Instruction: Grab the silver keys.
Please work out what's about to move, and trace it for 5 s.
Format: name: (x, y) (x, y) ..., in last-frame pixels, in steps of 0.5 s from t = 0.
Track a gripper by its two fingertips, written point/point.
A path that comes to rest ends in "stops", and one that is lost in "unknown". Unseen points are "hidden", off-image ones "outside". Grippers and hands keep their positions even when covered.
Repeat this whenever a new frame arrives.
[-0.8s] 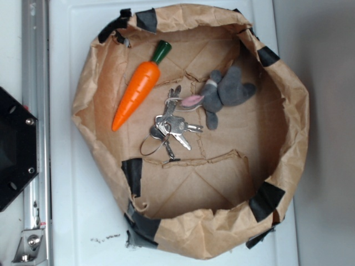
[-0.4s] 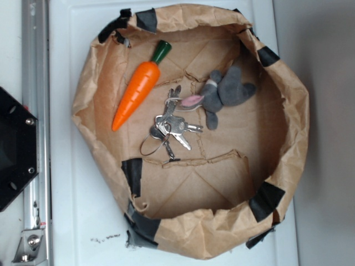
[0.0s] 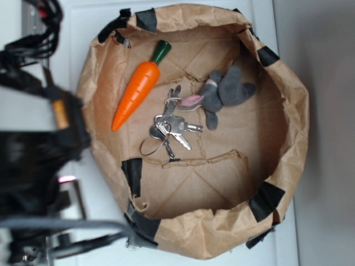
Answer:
silver keys: (171, 125) (171, 125) (171, 125) hidden hidden hidden (171, 125) (171, 125) (171, 125) (172, 125) (181, 124)
black robot gripper: (58, 125)/(61, 191) (125, 121)/(134, 183) (182, 119)/(195, 175) (184, 119)/(198, 172) (184, 119)/(198, 172) (168, 104)/(182, 155) (158, 101)/(173, 150) (158, 114)/(172, 160) (162, 119)/(176, 159) (168, 124)/(179, 149) (178, 128)/(183, 140)

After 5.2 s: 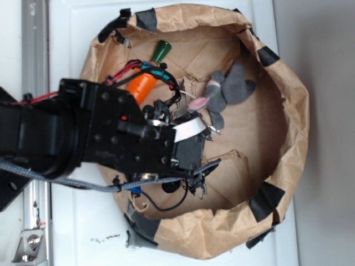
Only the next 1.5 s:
black robot gripper: (182, 129)/(185, 137) (188, 126)/(191, 134) (188, 116)/(192, 124) (187, 106)/(191, 114)

